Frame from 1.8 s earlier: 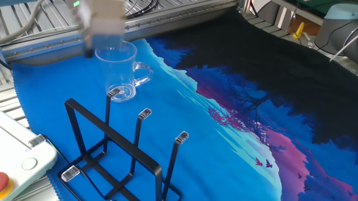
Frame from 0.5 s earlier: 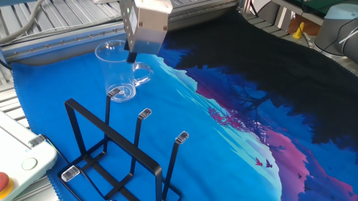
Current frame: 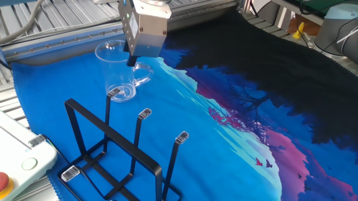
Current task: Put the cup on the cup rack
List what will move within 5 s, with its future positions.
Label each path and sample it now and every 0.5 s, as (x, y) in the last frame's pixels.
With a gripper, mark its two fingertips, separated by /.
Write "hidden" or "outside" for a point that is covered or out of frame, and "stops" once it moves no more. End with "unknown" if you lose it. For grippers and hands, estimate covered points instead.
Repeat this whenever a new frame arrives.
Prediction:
robot gripper: (126, 51)/(130, 65) (124, 52)/(130, 66) (122, 52)/(129, 67) (117, 51)/(125, 66) (122, 47)/(130, 62) (139, 42)/(144, 57) (142, 47)/(146, 61) (139, 55)/(142, 69) (138, 59)/(142, 72) (137, 60)/(140, 74) (136, 61)/(138, 75)

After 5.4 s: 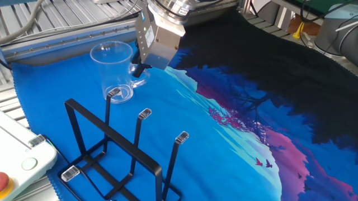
robot gripper: (134, 63)/(136, 76) (135, 63)/(137, 77) (138, 63)/(141, 76) (146, 60)/(149, 73) (150, 60)/(153, 72) (148, 59)/(152, 72) (147, 59)/(150, 72) (148, 59)/(151, 71) (153, 58)/(158, 71) (156, 57)/(161, 70) (155, 58)/(160, 69)

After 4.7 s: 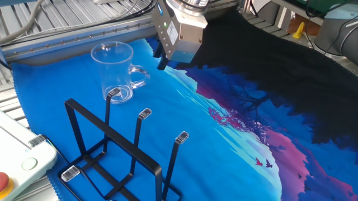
robot gripper: (156, 56)/(161, 69) (155, 60)/(160, 69) (145, 69)/(156, 85) (146, 70)/(151, 87) (146, 70)/(148, 87) (145, 69)/(146, 85) (145, 69)/(144, 85) (144, 70)/(143, 85) (144, 70)/(142, 85) (144, 71)/(143, 85) (143, 73)/(142, 84)

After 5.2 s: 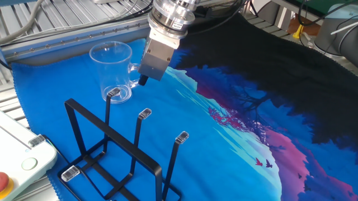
clear plastic cup with handle: (115, 71) (115, 71) (115, 71) (116, 71) (116, 71) (116, 71) (114, 72) (113, 73) (116, 72) (123, 72) (132, 73)
robot gripper: (143, 74)/(142, 84) (139, 73)/(138, 83) (140, 74)/(138, 84) (140, 74)/(138, 83) (140, 75)/(139, 83) (139, 75)/(138, 82) (137, 72)/(135, 80) (135, 71)/(134, 79) (138, 71)/(138, 78) (141, 66)/(142, 73) (148, 65)/(150, 70)

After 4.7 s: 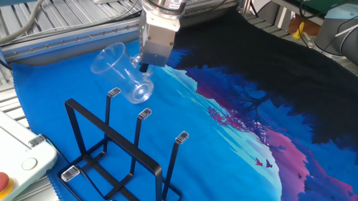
clear plastic cup with handle: (124, 73) (138, 74) (151, 75) (163, 77) (176, 86) (185, 94) (188, 100) (185, 104) (182, 108) (180, 112) (178, 116)
robot gripper: (142, 65)/(143, 71) (152, 64)/(155, 70) (162, 63)/(167, 68) (172, 65)/(178, 69) (182, 71)/(191, 75) (189, 78)/(200, 81) (190, 83)/(202, 86) (187, 87)/(199, 89) (183, 91)/(195, 93) (180, 95)/(193, 97) (178, 99)/(191, 101)

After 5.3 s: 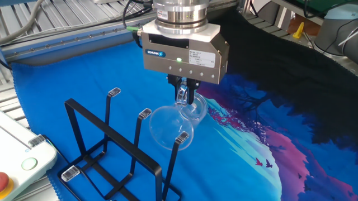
clear plastic cup with handle: (178, 118) (177, 123) (176, 126) (174, 122) (176, 122) stops
robot gripper: (177, 101)/(190, 104) (173, 109)/(186, 112) (169, 114)/(183, 116) (168, 109)/(182, 111) (171, 109)/(185, 111) (172, 107)/(186, 110) (172, 107)/(186, 110) (173, 105)/(187, 108) (173, 104)/(186, 106) (173, 101)/(186, 104) (173, 100)/(185, 103)

